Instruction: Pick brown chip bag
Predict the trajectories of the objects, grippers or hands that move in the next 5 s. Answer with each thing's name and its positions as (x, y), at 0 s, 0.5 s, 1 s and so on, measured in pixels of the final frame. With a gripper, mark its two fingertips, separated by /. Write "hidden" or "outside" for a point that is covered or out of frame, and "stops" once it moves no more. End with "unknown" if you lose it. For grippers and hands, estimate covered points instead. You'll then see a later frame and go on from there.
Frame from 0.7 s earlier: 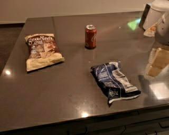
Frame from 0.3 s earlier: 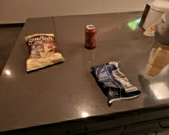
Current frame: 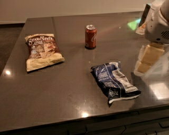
robot gripper: (138, 74)/(137, 32) (116, 67)/(121, 29) (98, 63)/(107, 28) (82, 61)/(94, 28) (69, 60)/(83, 29) (57, 61)/(73, 32) (47, 64)/(64, 36) (41, 65)/(59, 38) (39, 66)/(56, 40) (39, 66)/(55, 41) (41, 63)/(54, 44)

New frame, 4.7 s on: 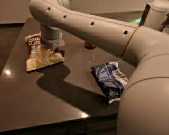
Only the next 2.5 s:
brown chip bag: (43, 52) (43, 52) (42, 52) (42, 51) (42, 48) (42, 40)
robot gripper: (39, 66)/(55, 41) (43, 62)/(53, 45) (46, 58)/(52, 48) (48, 53)/(51, 49) (48, 45)/(50, 42) (47, 34)/(49, 31)

